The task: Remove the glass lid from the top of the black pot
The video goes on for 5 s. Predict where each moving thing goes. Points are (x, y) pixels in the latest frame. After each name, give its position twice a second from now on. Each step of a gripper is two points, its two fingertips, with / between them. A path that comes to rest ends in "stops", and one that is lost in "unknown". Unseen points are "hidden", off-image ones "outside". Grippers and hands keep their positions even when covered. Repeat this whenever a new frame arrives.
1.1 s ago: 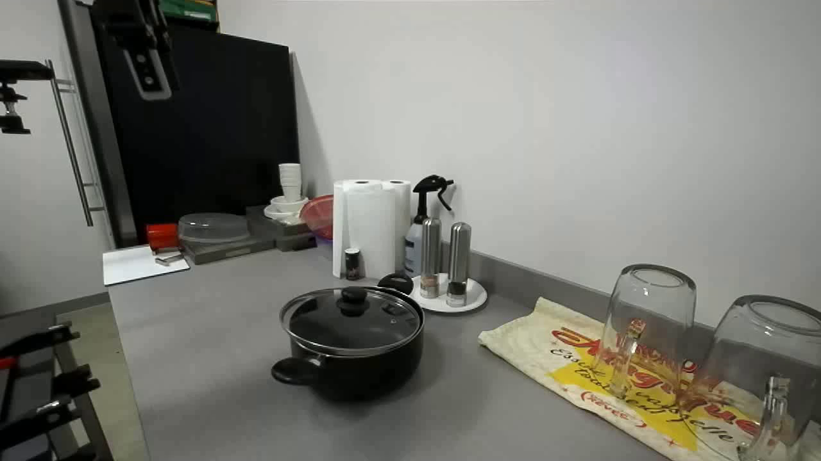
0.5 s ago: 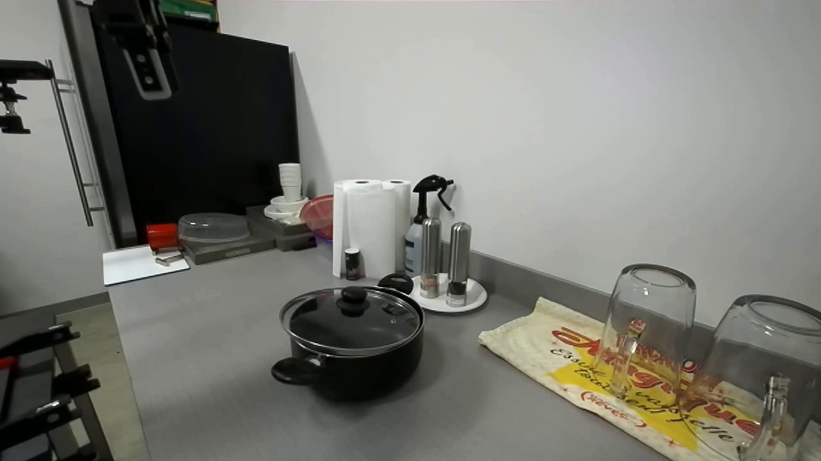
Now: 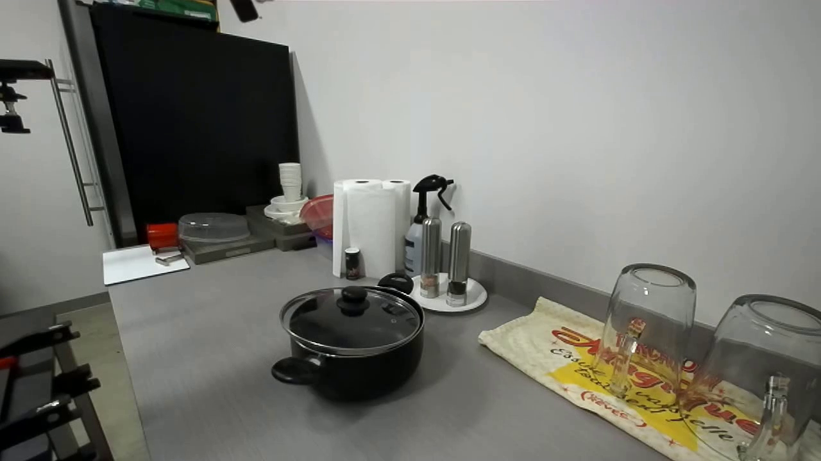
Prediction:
glass lid with black knob: (351, 319) (351, 319) (351, 319) (351, 319) (351, 319) (352, 319) (352, 320) (353, 320) (356, 323) (358, 321) (352, 287)
gripper: outside/(255, 20) outside/(349, 19) (424, 132)/(389, 137) (411, 218)/(378, 213) (393, 261)/(360, 252) (381, 287)/(349, 276) (380, 299)/(346, 290) (382, 305)/(347, 296) (372, 304)/(350, 298) (370, 305)/(352, 299) (382, 268)/(363, 264)

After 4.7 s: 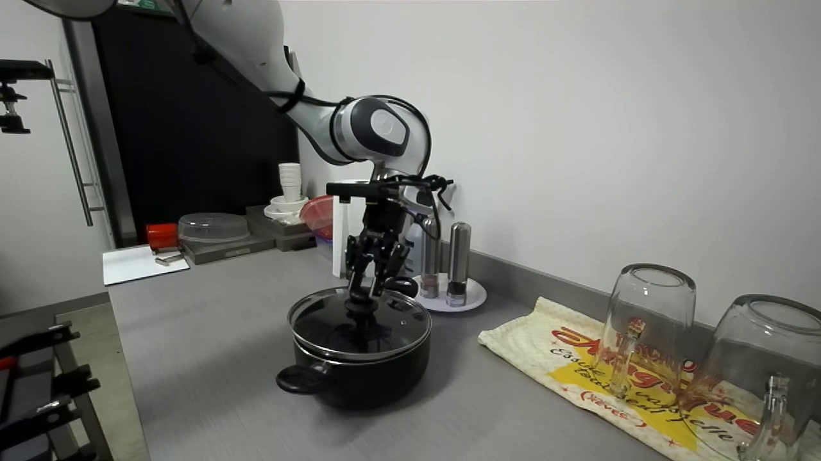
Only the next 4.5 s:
glass lid with black knob: (359, 320) (348, 271) (336, 222) (309, 246) (281, 281) (262, 303) (249, 308) (240, 313) (239, 318) (240, 322)
gripper: (373, 301)/(355, 296) (382, 246)/(363, 244) (354, 200)/(335, 200) (311, 206)/(292, 208) (290, 266)/(272, 270) (272, 283)/(254, 287) (258, 289)/(238, 292) (254, 292)/(234, 295) (251, 301)/(231, 304) (256, 302)/(229, 305)

